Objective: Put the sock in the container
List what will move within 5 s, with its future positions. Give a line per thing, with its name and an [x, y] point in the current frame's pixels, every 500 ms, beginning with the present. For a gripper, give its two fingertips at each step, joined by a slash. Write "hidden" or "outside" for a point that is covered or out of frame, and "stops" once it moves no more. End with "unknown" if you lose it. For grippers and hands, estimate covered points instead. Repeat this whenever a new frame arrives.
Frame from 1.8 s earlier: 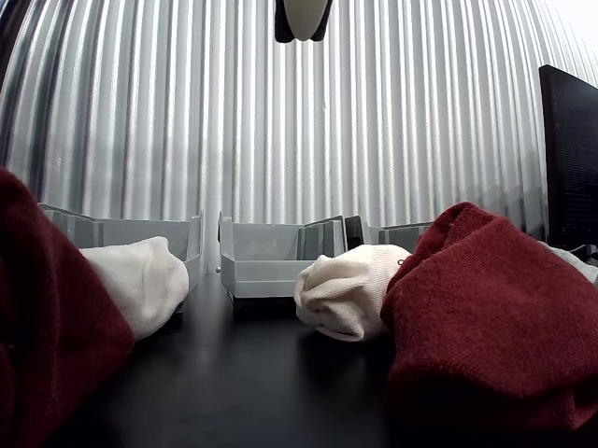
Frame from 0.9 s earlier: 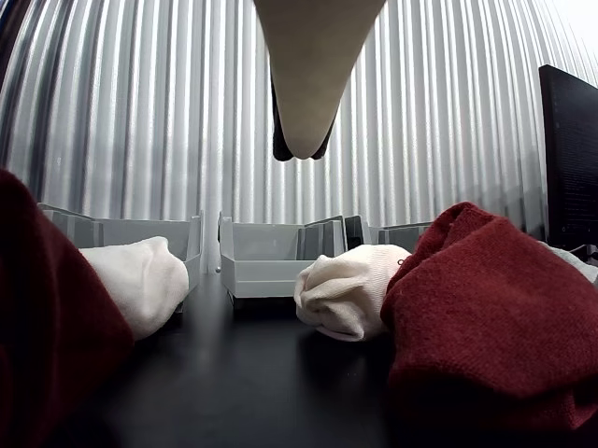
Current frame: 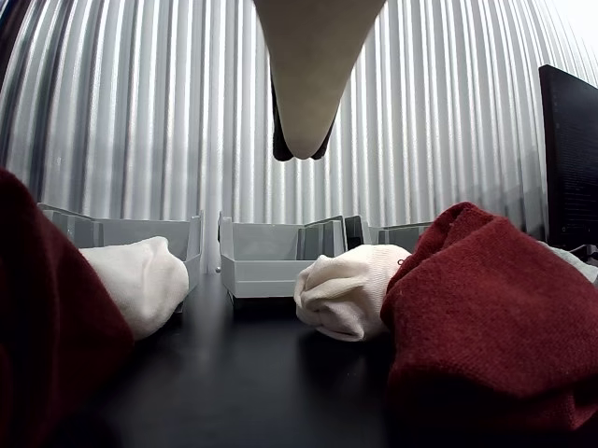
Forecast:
dark red sock: [39, 317] [39, 317] [46, 314] [53, 311] [69, 305] [118, 292] [138, 293] [167, 296] [203, 297] [192, 297] [192, 299]
robot gripper: [303, 159]/[298, 160] [303, 159]/[298, 160] [303, 151]/[298, 152] [304, 143]/[299, 144] [305, 137]/[299, 138] outside outside outside [329, 39]/[308, 34] [335, 139]/[310, 134] [334, 167]/[309, 163]

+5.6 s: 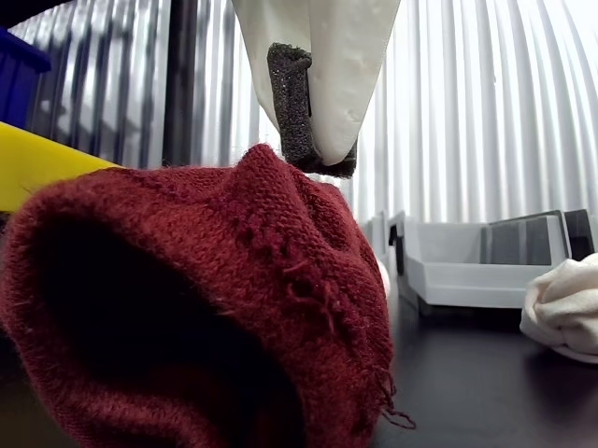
dark red sock: [200, 302] [198, 302] [179, 302] [160, 301] [148, 297] [165, 282] [182, 266] [249, 151] [288, 58] [293, 119] [296, 152]
robot gripper: [330, 172]/[308, 170] [344, 133]/[194, 175] [345, 186]/[183, 198] [345, 239]/[172, 220] [347, 290]/[173, 246] [356, 329]/[220, 284] [364, 368]/[266, 322] [336, 200]/[280, 175] [317, 63]/[288, 56] [310, 126]/[291, 118] [307, 160]/[293, 153]

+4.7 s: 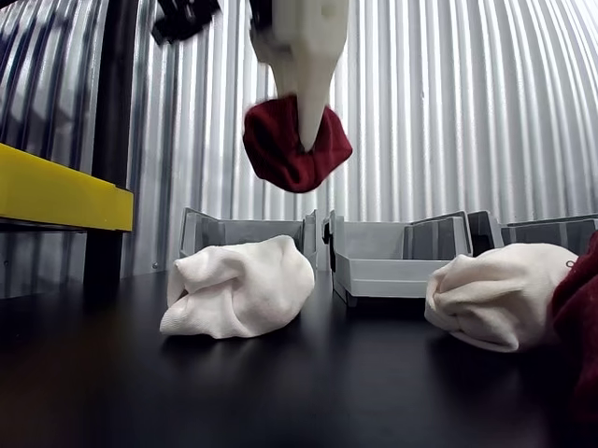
dark red sock: [295, 143] [297, 158] [289, 213] [283, 247] [277, 248] [266, 248] [128, 248] [77, 248] [95, 248] [118, 248] [140, 248]
robot gripper: [307, 151]/[292, 143] [306, 166]/[293, 159] [304, 175]/[282, 157] [304, 157]/[278, 141] outside outside outside outside outside [314, 36]/[298, 40] [314, 59]/[298, 63]

